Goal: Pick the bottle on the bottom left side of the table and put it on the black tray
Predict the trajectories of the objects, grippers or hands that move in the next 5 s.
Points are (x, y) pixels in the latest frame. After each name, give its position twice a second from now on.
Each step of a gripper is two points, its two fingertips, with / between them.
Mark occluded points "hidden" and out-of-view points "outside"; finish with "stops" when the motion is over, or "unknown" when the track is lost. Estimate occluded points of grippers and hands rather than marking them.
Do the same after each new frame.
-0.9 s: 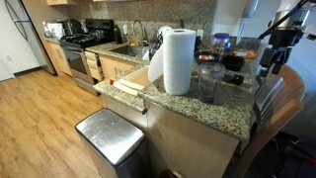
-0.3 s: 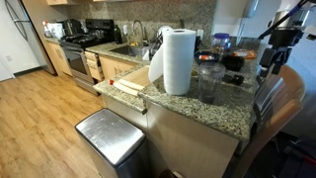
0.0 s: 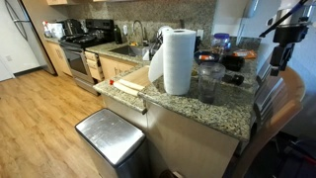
gripper: (281, 70)/(275, 75) (292, 60)/(289, 67) (262, 62)/(252, 65) (257, 63)/(248, 67) (257, 62)/(248, 67) (233, 59)/(221, 60) (233, 62)/(222, 65) (236, 67)/(227, 70) (234, 68)/(226, 74) (234, 68)/(226, 73) (231, 68)/(223, 73)

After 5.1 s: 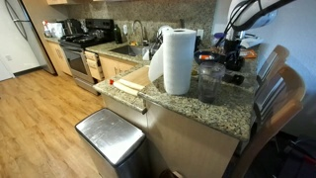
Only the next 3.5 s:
small dark bottle: (232, 79) (232, 79) (232, 79) (232, 79) (231, 69) (238, 54) (239, 52) (237, 57)
gripper: (231, 68)/(223, 73) (231, 69)/(222, 74) (232, 75)/(223, 80) (230, 78)/(224, 81) (229, 72)/(222, 75) (237, 51)/(229, 52) (254, 46)/(246, 44) (253, 47)/(242, 45)

